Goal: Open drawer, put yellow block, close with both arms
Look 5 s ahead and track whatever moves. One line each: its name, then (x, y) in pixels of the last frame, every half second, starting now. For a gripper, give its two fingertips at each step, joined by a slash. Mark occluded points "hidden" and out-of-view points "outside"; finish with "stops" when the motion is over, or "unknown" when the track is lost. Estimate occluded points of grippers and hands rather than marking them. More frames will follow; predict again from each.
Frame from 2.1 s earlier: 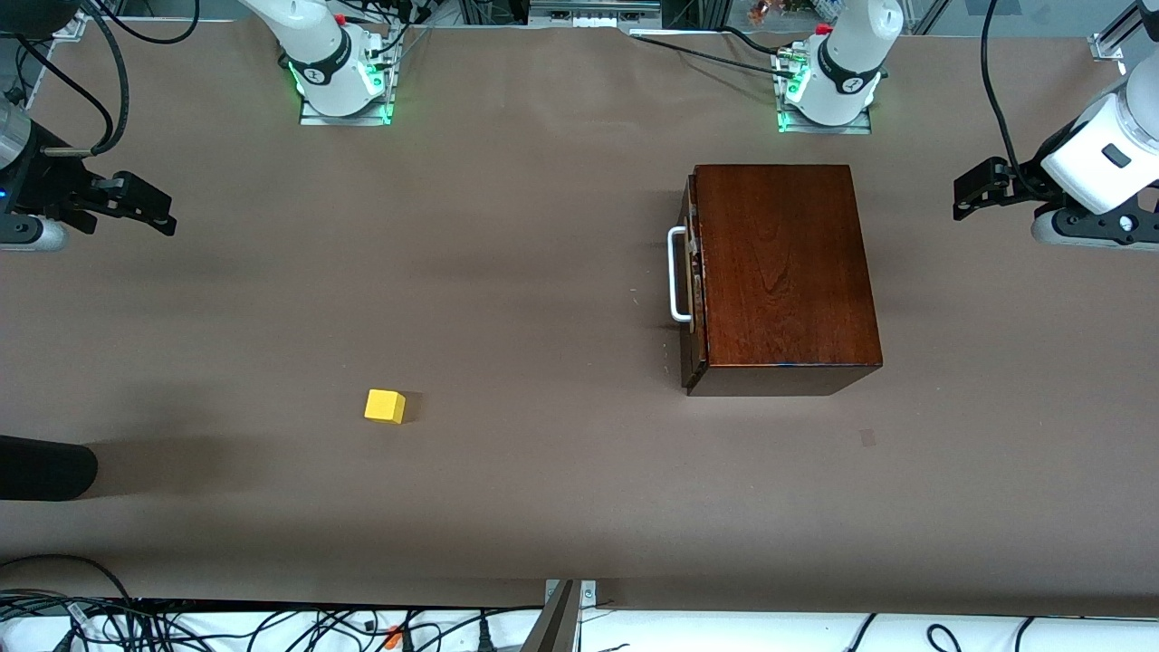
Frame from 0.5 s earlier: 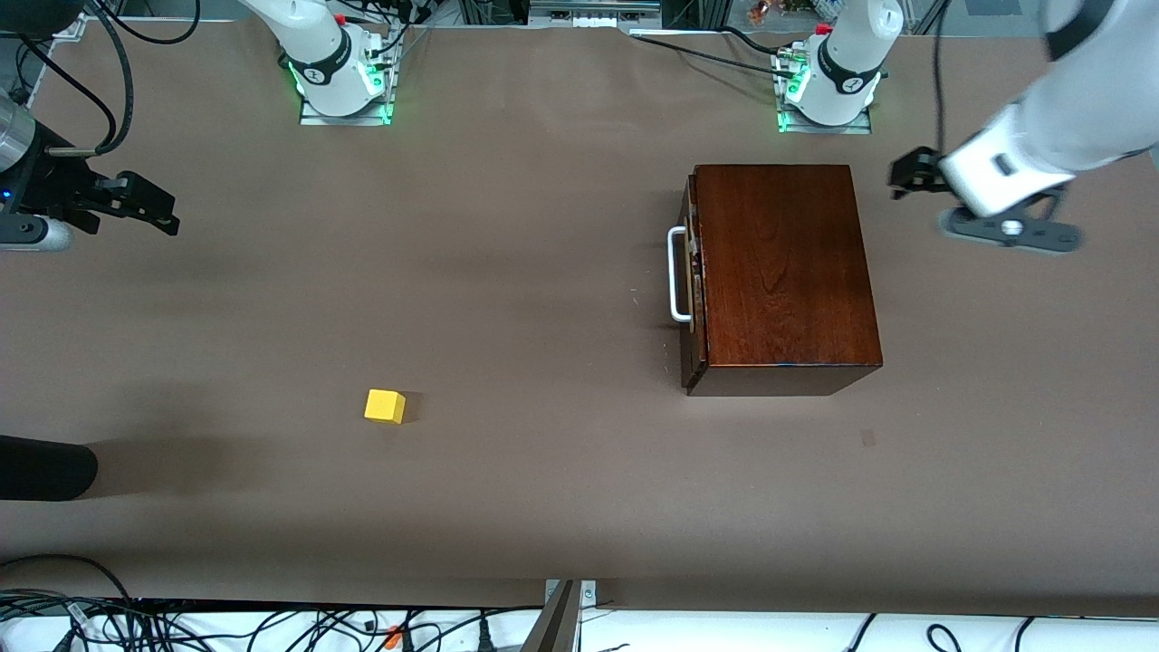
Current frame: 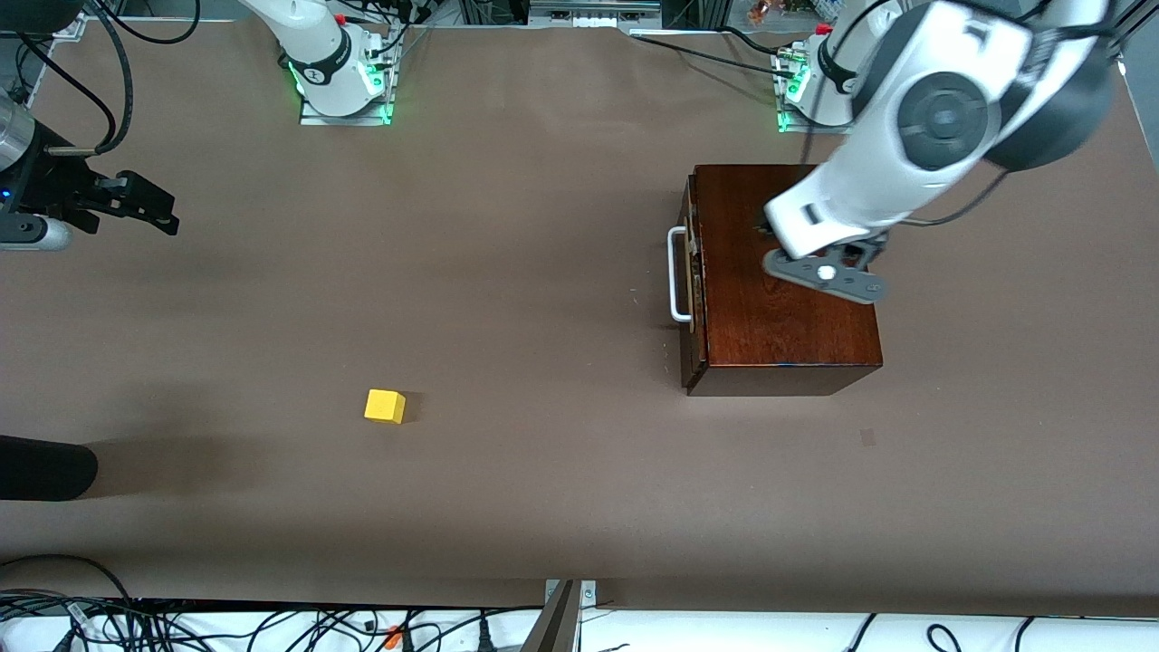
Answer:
wooden drawer with white handle: (764, 277) (764, 277) (764, 277) (764, 277) (764, 277) (763, 277) (756, 277) (743, 277) (729, 277) (719, 277) (709, 277)
robot's left gripper: (766, 235)/(829, 254) (644, 248)/(703, 255) (631, 255)/(683, 257) (633, 261)/(683, 262) (629, 263)/(677, 263) (624, 268)/(673, 267) (612, 269)/(661, 267) (601, 268)/(649, 266) (586, 267)/(635, 266) (577, 267)/(625, 265) (568, 264)/(617, 263)

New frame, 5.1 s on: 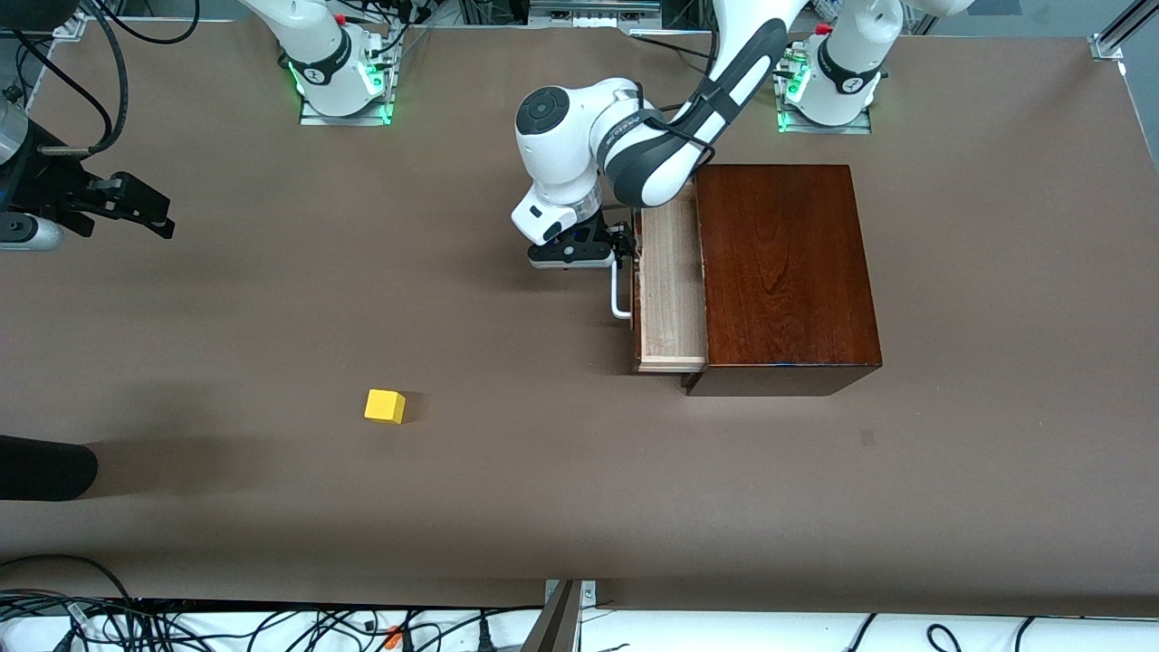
yellow block: (384, 406) (384, 406) (384, 406) (384, 406) (384, 406) (384, 406) (384, 406) (384, 406) (383, 409) (383, 372) (386, 301)
robot's left gripper: (568, 264)/(617, 263) (555, 257)/(605, 258) (579, 243)/(635, 239) (686, 235)/(751, 223) (833, 241)/(906, 238) (925, 243)/(998, 241) (980, 228)/(1053, 229) (972, 218)/(1046, 221) stops
robot's right gripper: (94, 230)/(167, 231) (93, 230)/(167, 231) (109, 241)/(181, 242) (190, 277)/(257, 278) (263, 325)/(327, 325) (298, 386)/(358, 391) (340, 418)/(390, 427) (357, 409)/(404, 418) (371, 403)/(401, 407) (345, 397)/(376, 399) (372, 295)/(408, 300)

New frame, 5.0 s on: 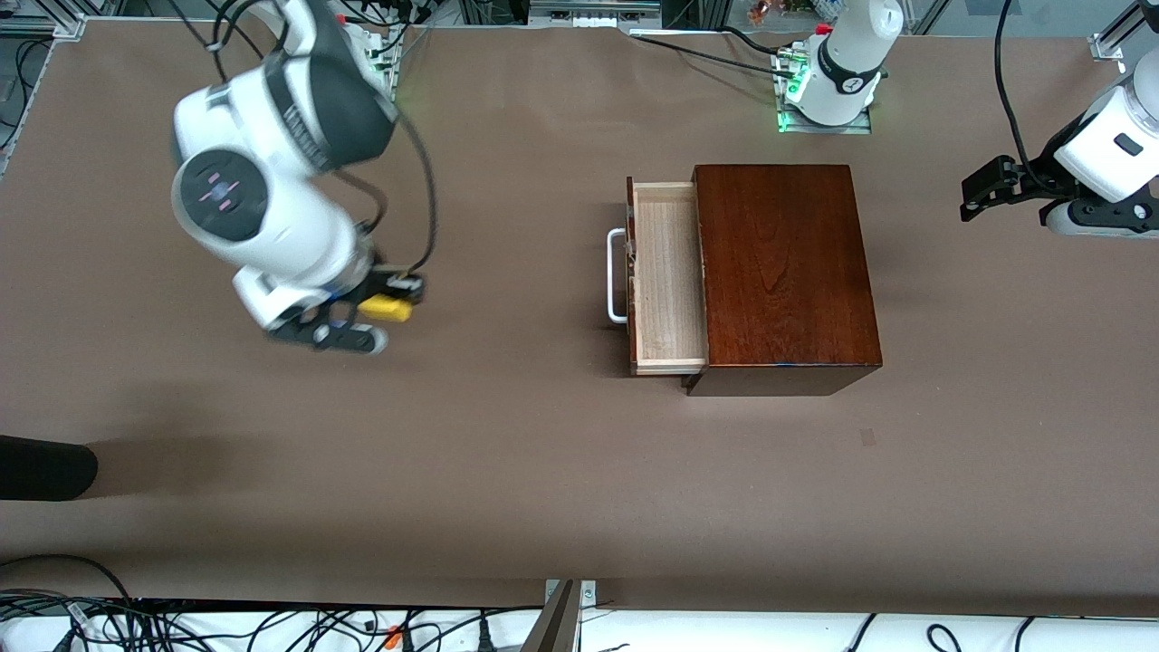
yellow block: (386, 301) (525, 215) (613, 208) (654, 241) (660, 255) stops
robot's left gripper: (965, 214)/(1039, 218) (965, 214)/(1039, 218) (964, 213)/(1038, 217) (951, 208)/(1026, 214) (951, 205)/(1025, 211) (951, 205)/(1026, 211) (950, 201)/(1025, 207) (890, 202)/(959, 215) (722, 178)/(772, 217) (611, 193)/(630, 246) (590, 220)/(587, 268)
robot's right gripper: (374, 293)/(410, 299) (520, 201)/(548, 223) (615, 194)/(627, 223) (659, 227)/(661, 256) (665, 243)/(666, 270) (661, 234)/(661, 280) (632, 216)/(633, 272) (450, 226)/(490, 276) (253, 239)/(315, 264) (164, 241)/(229, 252) (130, 229)/(197, 233)

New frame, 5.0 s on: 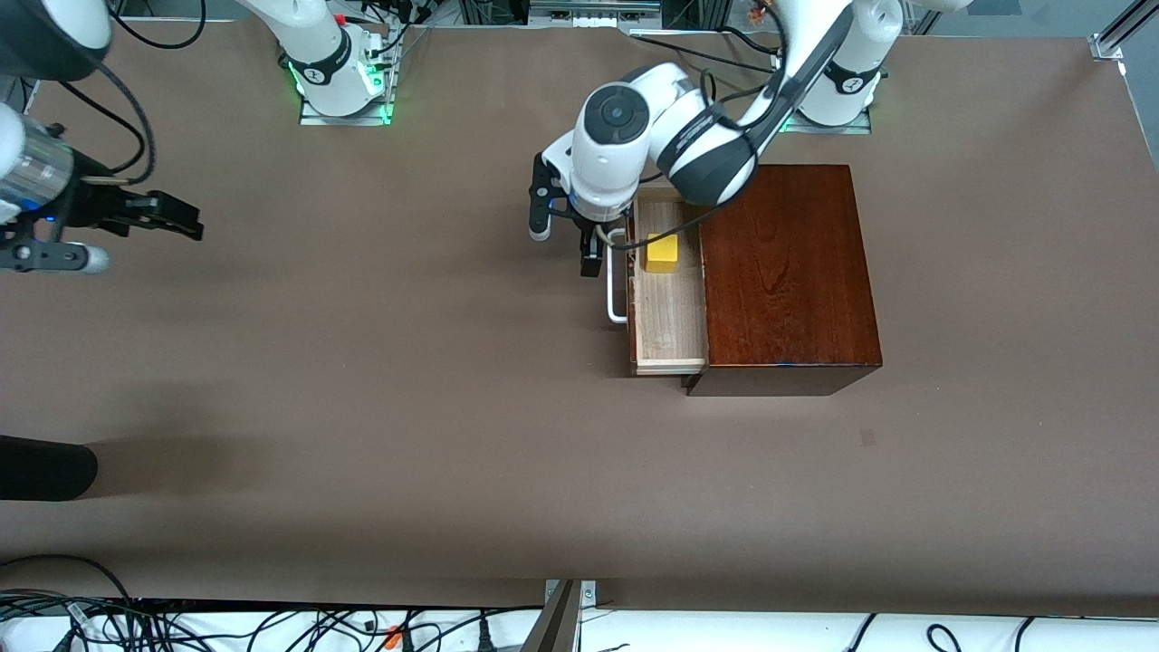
yellow block: (661, 252) (663, 253) (670, 254) (690, 254) hidden hidden hidden hidden hidden hidden hidden
wooden drawer with white handle: (704, 277) (705, 277) (713, 277) (734, 277) (756, 277) (768, 277) stops
robot's left gripper: (590, 220)/(587, 269) (600, 239)/(595, 285) (610, 241)/(603, 287) (630, 241)/(625, 288) (659, 252)/(658, 301) (663, 253)/(662, 303) (669, 250)/(668, 300) (652, 224)/(657, 278) (772, 208)/(813, 260) (872, 236)/(937, 271) (950, 240)/(1026, 246)
robot's right gripper: (129, 229)/(196, 233) (108, 232)/(177, 236) stops

